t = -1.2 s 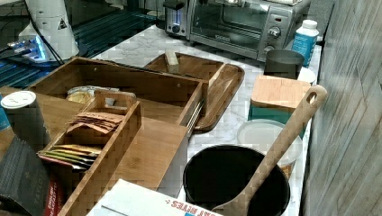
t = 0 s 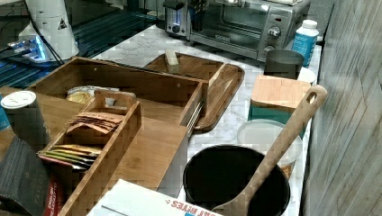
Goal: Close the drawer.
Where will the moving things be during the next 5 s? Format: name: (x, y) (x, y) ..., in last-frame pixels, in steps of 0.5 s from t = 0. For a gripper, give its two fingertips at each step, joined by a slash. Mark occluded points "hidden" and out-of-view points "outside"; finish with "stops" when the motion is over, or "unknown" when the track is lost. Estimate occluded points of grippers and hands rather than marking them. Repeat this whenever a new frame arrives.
wooden drawer: (124, 98) (124, 98) (124, 98) (124, 98) (124, 98) (124, 98) (110, 110) (97, 122) hidden hidden hidden
white cardboard box with red lettering: (145, 204) (145, 204) (145, 204) (145, 204) (145, 204) (145, 204) (145, 204) (144, 205) (140, 209) stops
black robot gripper: (198, 32)/(196, 27) (179, 48)/(178, 44) (175, 63)/(174, 59) (170, 75)/(170, 70) (163, 74)/(164, 70) (157, 74)/(158, 69) (144, 86)/(146, 82) (130, 101)/(133, 96) (120, 109)/(124, 104) (115, 112)/(120, 107) (115, 112)/(120, 107)

